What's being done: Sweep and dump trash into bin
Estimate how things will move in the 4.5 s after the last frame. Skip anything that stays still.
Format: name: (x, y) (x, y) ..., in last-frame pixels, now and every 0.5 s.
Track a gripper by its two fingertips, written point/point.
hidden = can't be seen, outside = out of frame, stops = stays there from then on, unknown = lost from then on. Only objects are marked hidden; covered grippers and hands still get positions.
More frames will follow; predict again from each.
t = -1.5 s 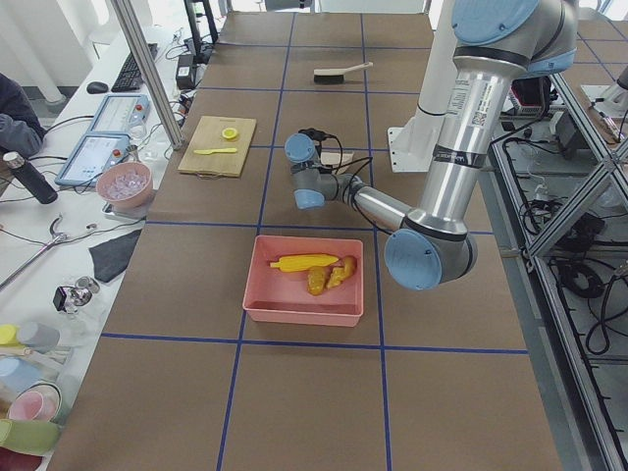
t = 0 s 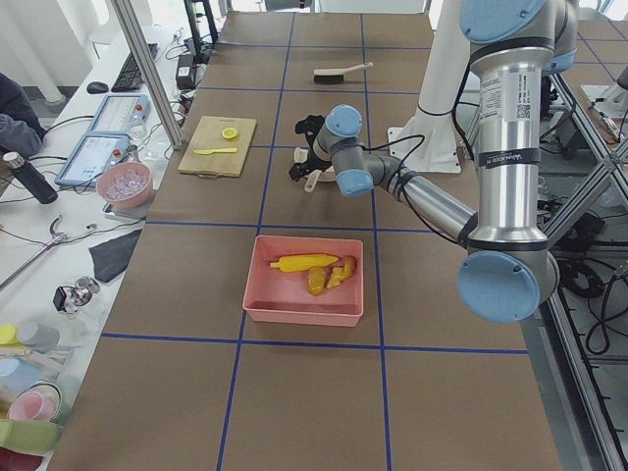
robot's left gripper: (296, 179)/(320, 170) (283, 213)/(302, 196) (275, 278)/(285, 251) (298, 311)/(302, 278) (301, 327)/(302, 293) (300, 336)/(300, 302) (305, 337)/(305, 303) (306, 339)/(306, 304) (304, 338)/(303, 304) (301, 337)/(301, 302)

